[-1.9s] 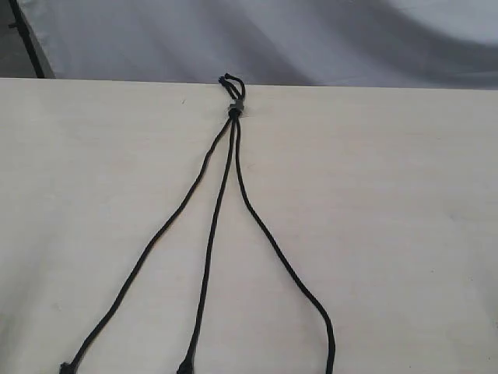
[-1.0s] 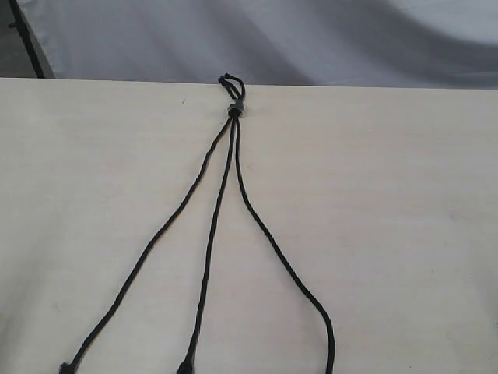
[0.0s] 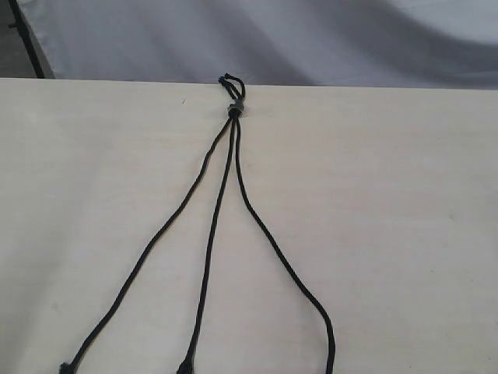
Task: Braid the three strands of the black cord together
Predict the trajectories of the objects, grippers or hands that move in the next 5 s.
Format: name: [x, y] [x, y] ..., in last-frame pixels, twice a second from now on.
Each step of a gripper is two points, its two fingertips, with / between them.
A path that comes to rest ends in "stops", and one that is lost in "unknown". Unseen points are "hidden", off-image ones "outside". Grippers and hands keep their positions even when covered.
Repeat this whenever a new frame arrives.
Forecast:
black three-strand cord: [215, 226] [215, 226] [215, 226] [218, 225] [233, 220] [241, 216] [248, 212] [254, 208] [256, 206] [263, 203] [265, 204]
left gripper: outside outside [21, 196]/[12, 199] [45, 202]/[36, 205] [46, 201]/[36, 204] [48, 199]/[38, 202] [50, 197]/[40, 200] [51, 196]/[42, 199] [51, 196]/[42, 199] [51, 196]/[42, 199] [74, 195]/[64, 198]
right gripper: outside [316, 190]/[336, 192] [242, 244]/[259, 240] [197, 280]/[223, 271] [236, 228]/[243, 228] [289, 217]/[296, 217] [343, 206]/[349, 206] [387, 198]/[393, 198] [395, 196]/[402, 196] [404, 195]/[411, 194] [402, 190]/[409, 190]

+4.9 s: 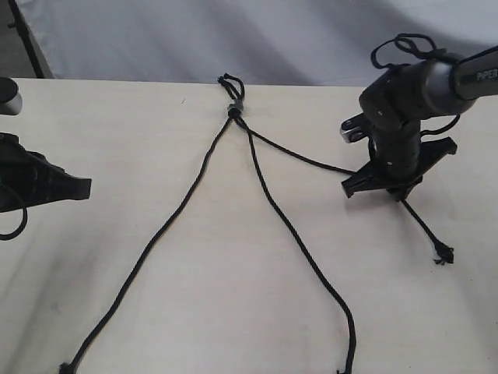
black three-strand cord: [265, 204] [265, 205] [262, 205] [247, 203] [233, 201] [217, 197] [197, 189] [196, 197] [195, 205] stops
left gripper: [51, 196]/[42, 199] [164, 193]/[152, 193] [253, 191]/[240, 190] [250, 192]/[239, 192] [247, 194]/[239, 194] [226, 182]/[220, 183] [150, 137]/[141, 136] [143, 166]/[119, 159] [136, 195]/[97, 182] [92, 165]/[77, 160] [42, 136]/[34, 133]
right gripper: [397, 200]/[403, 200] [424, 150]/[435, 150] [446, 109]/[461, 110] [451, 106]/[466, 108] [455, 103]/[470, 105] [459, 101]/[473, 103] [457, 101]/[471, 103] [445, 101]/[459, 104] [434, 100]/[448, 104] [354, 127]/[372, 130] [224, 197]/[253, 189]

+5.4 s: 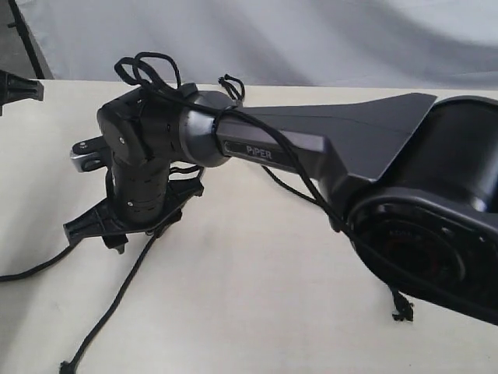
black three-strand cord: [195, 209] [205, 212] [237, 185] [242, 190] [247, 195] [234, 205] [217, 217] [249, 202] [269, 209] [272, 213] [272, 213]
left gripper: [2, 113]/[0, 111] [2, 115]/[0, 114] [3, 115]/[0, 115] [4, 113]/[0, 113] [5, 111]/[0, 111] [5, 111]/[0, 111] [6, 111]/[0, 111] [7, 112]/[0, 112] [8, 112]/[0, 112] [125, 173]/[115, 171] [273, 249]/[260, 245]
right gripper: [121, 253]/[158, 236] [149, 256]/[156, 255] [286, 105]/[293, 105] [311, 143]/[317, 143] [336, 181]/[342, 180] [287, 186]/[293, 185] [243, 184]/[249, 183] [357, 148]/[363, 147] [378, 181]/[390, 177] [407, 152]/[421, 150] [444, 106]/[458, 106]

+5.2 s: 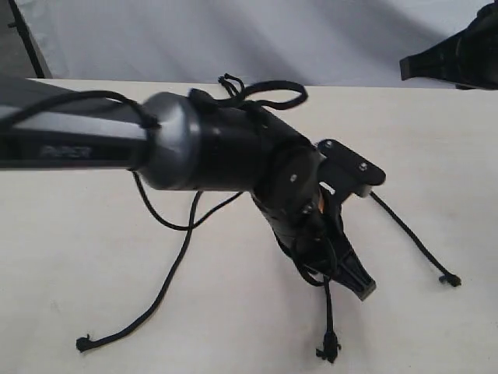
black three-strand cord: [272, 213] [259, 203] [246, 192] [235, 188] [227, 194] [219, 200] [218, 202] [218, 203] [227, 204] [248, 179] [261, 183]
left gripper: [331, 279]/[317, 274] [261, 218]/[250, 215] [191, 158]/[183, 156] [145, 134]/[139, 134] [135, 167]/[129, 166] [125, 199]/[118, 199] [41, 140]/[29, 139] [21, 121]/[9, 120] stops
right gripper: [459, 88]/[473, 88] [456, 90]/[470, 90] [453, 92]/[467, 92] [445, 93]/[460, 94] [429, 94]/[445, 98] [413, 95]/[431, 101] [251, 187]/[267, 188] [158, 263]/[189, 248] [168, 272]/[180, 267] [266, 159]/[273, 157] [338, 158]/[345, 156]

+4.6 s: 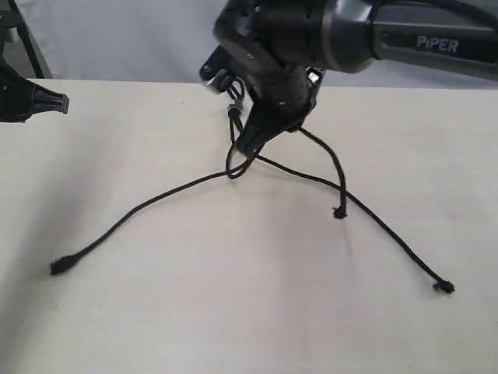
black three-strand cord: [253, 173] [263, 185] [209, 226] [216, 220] [223, 214] [227, 211] [227, 212] [227, 213] [226, 212] [217, 207] [201, 204]
left gripper: [23, 121]/[11, 121] [23, 121]/[11, 121] [23, 122]/[11, 122] [24, 122]/[11, 122] [24, 122]/[11, 122] [55, 144]/[42, 143] [133, 200]/[118, 196] [210, 255]/[193, 250] [214, 268]/[206, 266] [184, 228]/[177, 226] [136, 209]/[130, 207]
right gripper: [289, 131]/[296, 129] [350, 164]/[357, 162] [214, 280]/[221, 279] [256, 251]/[263, 250] [299, 222]/[305, 221] [336, 191]/[343, 190] [364, 157]/[375, 155] [393, 122]/[406, 121] [398, 114]/[412, 113] stops

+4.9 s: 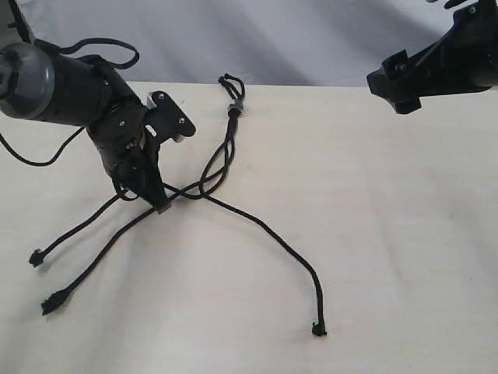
black three-strand cord: [201, 199] [202, 217] [207, 218] [207, 217] [208, 216] [208, 215] [210, 214] [214, 210] [218, 211] [220, 226] [237, 218]
left gripper: [128, 194]/[121, 193] [159, 246]/[152, 244] [150, 222]/[142, 220] [157, 220]/[140, 216] [130, 185]/[111, 183] [102, 151]/[83, 150] [86, 130]/[65, 130] stops
right gripper: [398, 113]/[412, 111] [393, 107]/[407, 106] [388, 111]/[402, 111] [361, 134]/[374, 133] [302, 202]/[313, 201] [243, 270]/[252, 268] [223, 297]/[230, 295] [262, 263]/[269, 262] [283, 248]/[290, 246] [259, 273]/[266, 272] [323, 203]/[330, 203]

